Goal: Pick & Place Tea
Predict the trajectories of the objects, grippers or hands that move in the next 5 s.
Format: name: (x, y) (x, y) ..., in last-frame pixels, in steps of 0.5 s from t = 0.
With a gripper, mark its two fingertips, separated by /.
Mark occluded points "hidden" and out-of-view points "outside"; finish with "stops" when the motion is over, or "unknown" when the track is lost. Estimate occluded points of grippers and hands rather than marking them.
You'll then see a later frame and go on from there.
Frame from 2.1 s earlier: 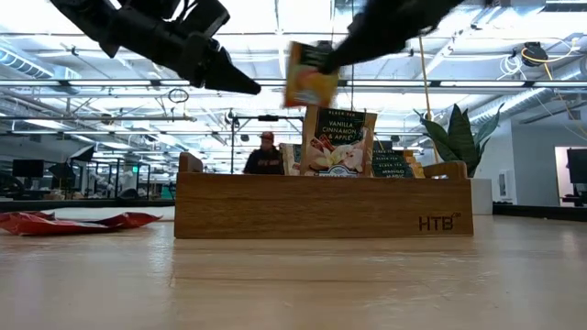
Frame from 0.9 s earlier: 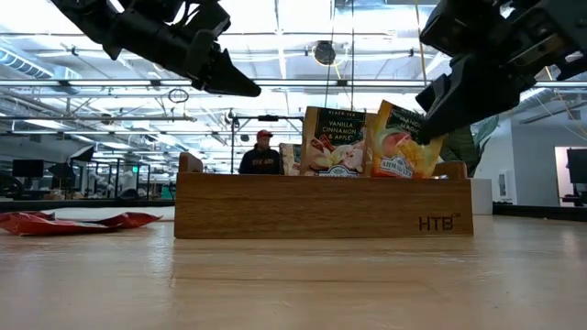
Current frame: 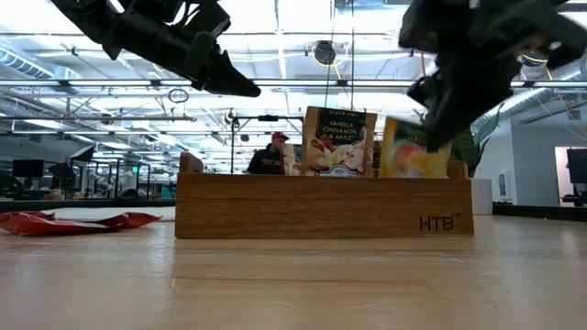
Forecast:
yellow mango tea packet: (415, 158) (409, 171) stops
robot's left gripper: (261, 93)/(261, 93) (260, 95)/(261, 95) (259, 97)/(259, 97) (257, 100)/(258, 100) (254, 107)/(256, 106) (252, 110)/(254, 110) (257, 104)/(260, 101) (253, 64)/(249, 56) (252, 61)/(252, 56) (230, 44)/(222, 39) (228, 57)/(229, 52)
robot's right gripper: (427, 147)/(427, 147) (421, 160)/(419, 160) (406, 114)/(392, 122) (320, 134)/(324, 134) (302, 210)/(307, 207) (316, 217)/(318, 215) (300, 168)/(300, 168) (295, 136)/(295, 136) (295, 146)/(295, 146) (308, 157)/(308, 157) (300, 158)/(300, 158)

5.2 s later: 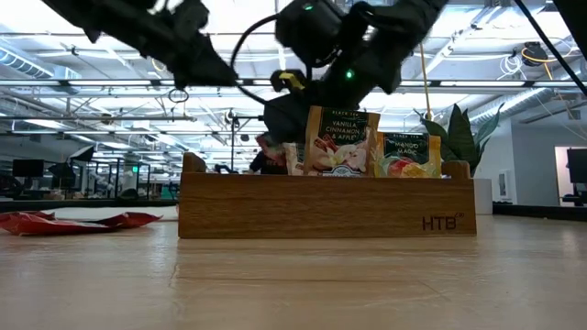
red strawberry tea packet: (271, 147) (263, 116) (263, 110) (258, 97) (252, 97) (251, 128) (244, 155) (239, 173) (237, 176) stops
robot's left gripper: (237, 84)/(240, 79) (258, 104)/(261, 99) (261, 102)/(263, 100) (251, 87)/(251, 87) (240, 67)/(240, 67) (249, 111)/(249, 111) (235, 142)/(235, 142) (242, 150)/(241, 151) (242, 117)/(240, 119) (150, 154)/(151, 155) (28, 184)/(31, 187)
robot's right gripper: (288, 151)/(288, 151) (275, 123)/(275, 123) (272, 116)/(272, 116) (300, 101)/(301, 97) (371, 82)/(371, 82) (385, 80)/(385, 80) (385, 79)/(386, 79) (385, 79)/(385, 79) (385, 80)/(386, 80) (385, 85)/(386, 85) (385, 92)/(386, 92)

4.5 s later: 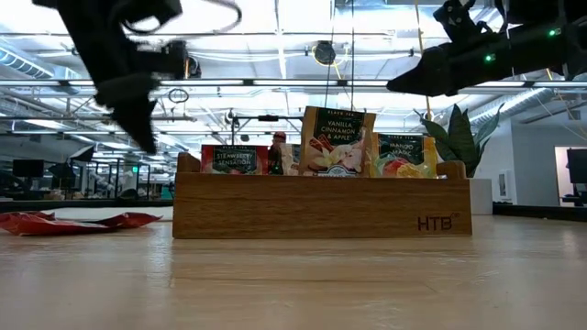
red strawberry tea packet: (16, 220) (16, 220) (16, 220) (16, 220) (16, 220) (68, 182) (158, 128) (250, 86) (260, 92) (265, 94) (275, 95)
robot's left gripper: (150, 154)/(151, 155) (28, 184)/(31, 187) (11, 199)/(14, 201) (5, 197)/(14, 204) outside/(1, 231) (7, 223)/(7, 224) (166, 111)/(165, 112) (247, 103)/(247, 104) (247, 104)/(247, 106) (258, 103)/(258, 104) (251, 89)/(251, 93)
robot's right gripper: (385, 85)/(386, 85) (385, 92)/(386, 92) (387, 102)/(387, 102) (387, 103)/(387, 103) (387, 103)/(387, 103) (387, 103)/(387, 103) (357, 85)/(357, 85) (277, 80)/(280, 90) (271, 70)/(272, 83) (272, 80)/(274, 89) (279, 91)/(279, 91)

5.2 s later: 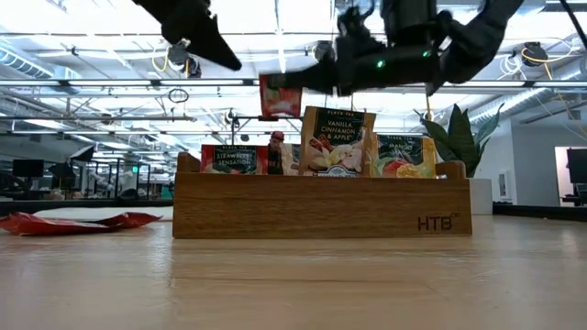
red strawberry tea packet: (281, 95) (280, 86) (282, 86) (261, 69) (230, 68) (232, 125) (237, 155) (240, 167) (237, 192) (237, 198) (237, 198)
robot's left gripper: (242, 69)/(243, 71) (263, 66)/(263, 54) (271, 65)/(271, 57) (265, 55)/(265, 55) (218, 37)/(218, 37) (229, 98)/(229, 98) (232, 122)/(232, 122) (235, 137)/(235, 137) (233, 123)/(235, 123) (133, 120)/(123, 112) (33, 211)/outside
robot's right gripper: (285, 80)/(285, 80) (285, 69)/(285, 69) (285, 67)/(285, 67) (285, 74)/(285, 74) (305, 86)/(305, 86) (312, 63)/(312, 63) (312, 56)/(312, 56) (312, 56)/(312, 56) (312, 58)/(312, 58) (313, 64)/(313, 64) (313, 65)/(313, 65)

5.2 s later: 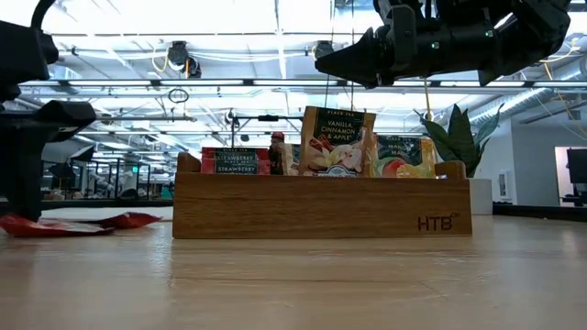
red strawberry tea packet: (53, 226) (116, 165) (179, 103) (225, 80) (238, 86) (255, 84) (276, 80) (284, 78) (282, 78) (255, 77) (218, 66)
red strawberry tea packet: (124, 221) (136, 222) (148, 222) (153, 223) stops
robot's left gripper: (35, 223)/outside (55, 226)/(33, 234) (141, 128)/(139, 129) (213, 89)/(212, 91) (223, 93)/(221, 95) (228, 96)/(226, 101) (250, 71)/(249, 72) (280, 73)/(278, 65) (292, 56)/(292, 56) (274, 49)/(274, 49) (206, 14)/(206, 14)
robot's right gripper: (313, 65)/(313, 65) (313, 65)/(313, 65) (309, 72)/(309, 72) (262, 75)/(263, 88) (249, 79)/(249, 90) (252, 84)/(252, 84) (296, 70)/(296, 70) (296, 67)/(296, 67) (300, 78)/(300, 78) (304, 69)/(304, 69) (299, 54)/(299, 54)

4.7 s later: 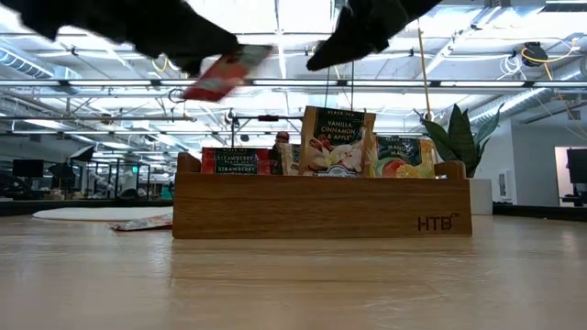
red strawberry tea packet: (227, 72) (212, 62) (236, 115) (238, 142) (240, 169) (241, 182) (241, 186) (241, 190) stops
red strawberry tea packet: (153, 223) (153, 223) (153, 223) (153, 223) (153, 223) (153, 223) (153, 223) (153, 223) (100, 227) (55, 222) (23, 216)
robot's left gripper: (240, 37)/(240, 37) (193, 19)/(193, 19) (214, 65)/(214, 65) (225, 112)/(225, 112) (229, 138)/(227, 138) (228, 98)/(225, 97) (181, 145)/(177, 146) (182, 176)/(181, 176) (114, 237)/(113, 236) (53, 197)/(53, 197) (63, 145)/(63, 146)
robot's right gripper: (306, 67)/(306, 67) (298, 53)/(298, 53) (296, 48)/(296, 48) (295, 48)/(295, 48) (296, 49)/(296, 49) (302, 61)/(302, 61) (321, 104)/(321, 104) (327, 112)/(327, 112) stops

